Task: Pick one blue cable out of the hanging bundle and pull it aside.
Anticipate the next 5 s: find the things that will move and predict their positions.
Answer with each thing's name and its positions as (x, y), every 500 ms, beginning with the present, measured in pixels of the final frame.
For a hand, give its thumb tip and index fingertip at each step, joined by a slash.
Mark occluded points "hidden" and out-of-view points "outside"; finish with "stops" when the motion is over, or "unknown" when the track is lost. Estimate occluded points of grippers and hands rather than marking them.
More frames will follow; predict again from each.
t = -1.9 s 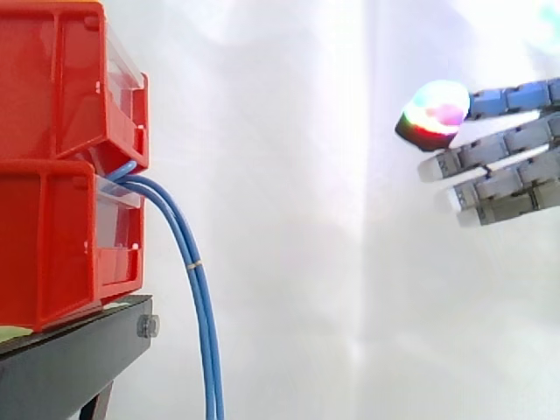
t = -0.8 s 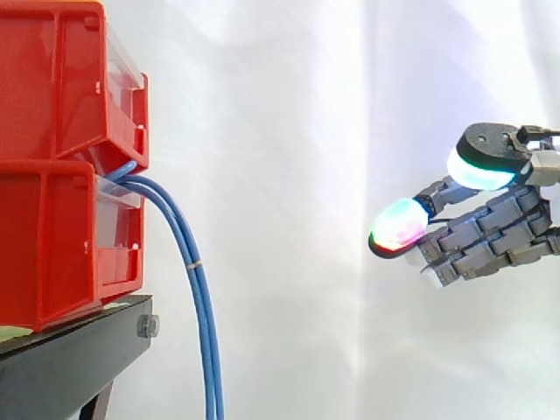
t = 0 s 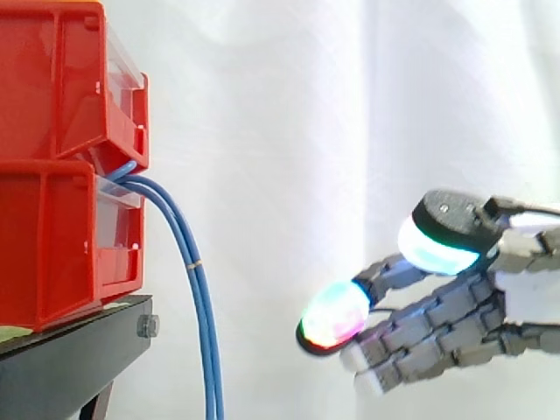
blue cable: (200, 270) (200, 270) (200, 270) (200, 270) (200, 270) (200, 270) (203, 269) (215, 267) (226, 264) (235, 260) (239, 257)
blue cable: (196, 271) (196, 271) (196, 271) (196, 271) (196, 271) (196, 271) (200, 270) (211, 269) (223, 266) (232, 262) (236, 259)
blue cable with yellow tie: (193, 276) (193, 276) (193, 276) (193, 276) (193, 276) (193, 276) (196, 275) (207, 272) (218, 269) (227, 265) (232, 261)
five-fingered robot hand: (420, 248)/(322, 322) (383, 280)/(287, 344) (318, 324)/(226, 376) (302, 306)/(203, 367) (292, 317)/(193, 381) (275, 301)/(173, 377) (276, 276)/(169, 367) (277, 281)/(187, 366) (276, 258)/(195, 337) (273, 233)/(198, 303) (273, 225)/(199, 287)

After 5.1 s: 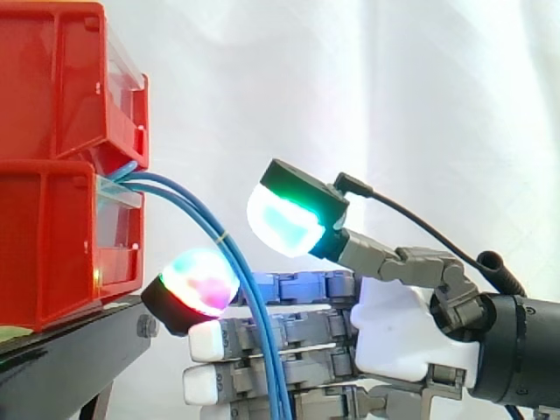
blue cable: (240, 256) (247, 252) (253, 251) (259, 250) (265, 249) (276, 243) (288, 236) (299, 229) (299, 230) (298, 229) (304, 225)
blue cable: (236, 258) (243, 254) (249, 253) (256, 252) (262, 251) (273, 244) (284, 237) (295, 230) (293, 230) (293, 230) (295, 222)
blue cable with yellow tie: (233, 261) (239, 255) (244, 254) (250, 253) (255, 251) (267, 243) (279, 235) (291, 228) (287, 225) (288, 225) (291, 220)
five-fingered robot hand: (273, 223)/(199, 283) (267, 204)/(196, 259) (270, 214)/(205, 262) (273, 225)/(214, 264) (277, 235)/(223, 267) (284, 226)/(234, 256) (292, 217)/(245, 245) (299, 207)/(256, 234) (298, 188)/(257, 240) (296, 199)/(259, 238) (300, 196)/(266, 232)

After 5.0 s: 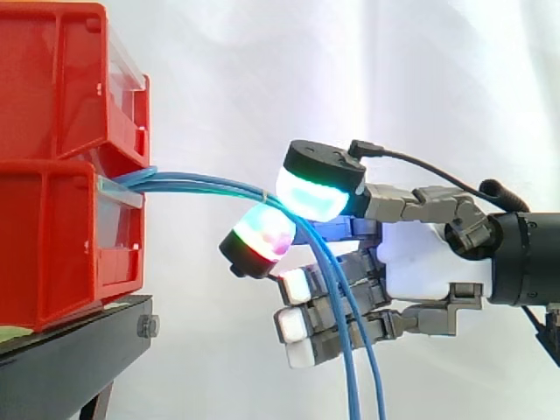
blue cable: (304, 225) (319, 217) (310, 220) (306, 222) (310, 223) (306, 226) (318, 217) (299, 227) (302, 228) (302, 242) (302, 256)
blue cable: (295, 222) (300, 209) (298, 216) (300, 222) (299, 217) (296, 219) (214, 271) (215, 276) stops
blue cable with yellow tie: (291, 220) (291, 213) (293, 217) (295, 224) (210, 265) (208, 275) (186, 277) stops
five-fingered robot hand: (300, 196)/(266, 232) (317, 214)/(277, 225) (317, 214)/(272, 227) (312, 195)/(273, 231) (308, 193)/(275, 232) (309, 202)/(275, 235) (320, 247)/(274, 226) (314, 193)/(270, 240) (309, 207)/(275, 241) (319, 230)/(285, 262) (329, 253)/(296, 283)

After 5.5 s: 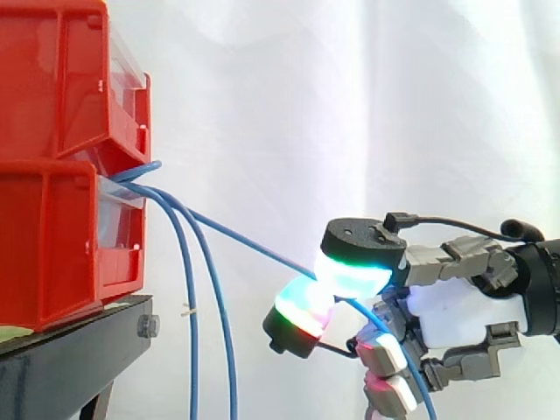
blue cable: (302, 270) (299, 272) (296, 274) (296, 275) (296, 276) stops
five-fingered robot hand: (339, 276)/(306, 304) (338, 280)/(306, 307) (337, 284)/(306, 311) (337, 286)/(307, 313) (338, 288)/(307, 315) (339, 290)/(307, 316) (339, 291)/(308, 318) (339, 291)/(308, 318) (340, 293)/(308, 319) stops

